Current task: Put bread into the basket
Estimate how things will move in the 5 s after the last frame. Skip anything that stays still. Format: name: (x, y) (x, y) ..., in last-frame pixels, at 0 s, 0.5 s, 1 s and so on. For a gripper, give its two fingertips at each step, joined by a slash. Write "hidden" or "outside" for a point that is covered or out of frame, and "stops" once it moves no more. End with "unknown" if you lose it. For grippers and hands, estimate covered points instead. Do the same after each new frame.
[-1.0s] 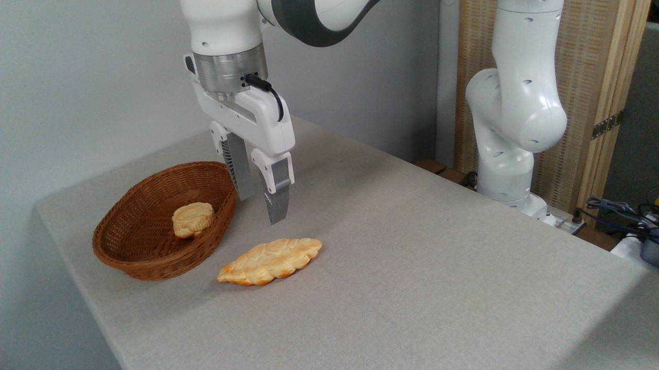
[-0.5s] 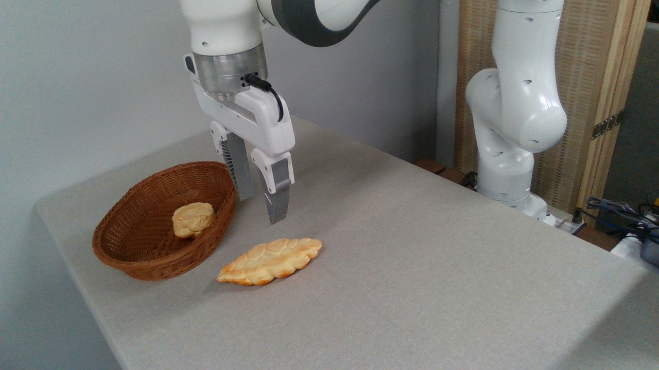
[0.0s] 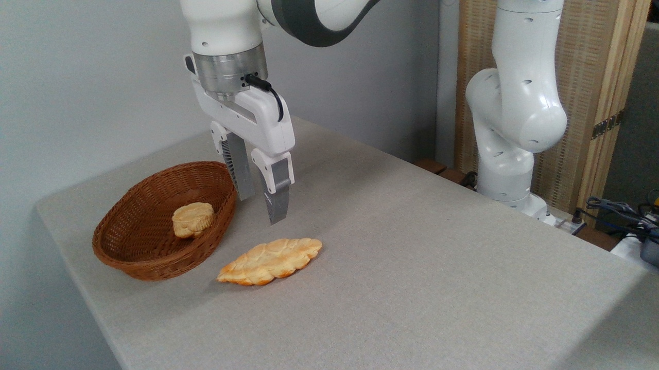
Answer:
long golden croissant: (271, 261) (271, 261) (271, 261) (271, 261) (271, 261) (270, 259) (267, 254) (267, 249) (263, 246) (244, 232) (226, 217)
white gripper with gray fingers: (278, 221)/(247, 197) (281, 220)/(251, 196) (282, 222)/(253, 197) (281, 224)/(254, 199) (284, 240)/(261, 212) (289, 267)/(268, 239) (289, 273)/(272, 249) (287, 272)/(273, 252) (283, 268)/(269, 248) (264, 249)/(252, 230) (245, 229)/(234, 212)

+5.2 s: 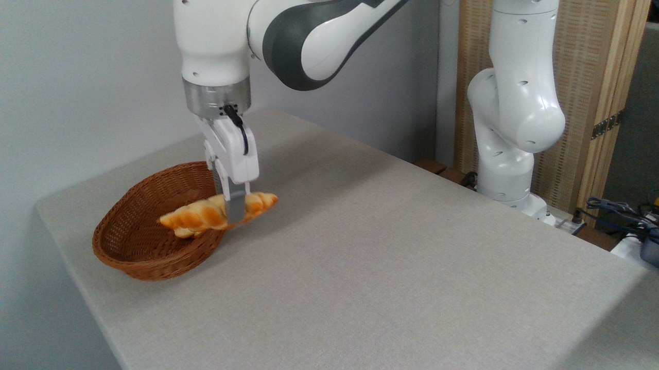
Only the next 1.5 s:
long golden croissant: (218, 212) (203, 188) (198, 198) (197, 211)
white gripper with gray fingers: (237, 221)/(227, 205) (217, 197)/(210, 183) (207, 211)/(196, 191) (220, 209)/(198, 179)

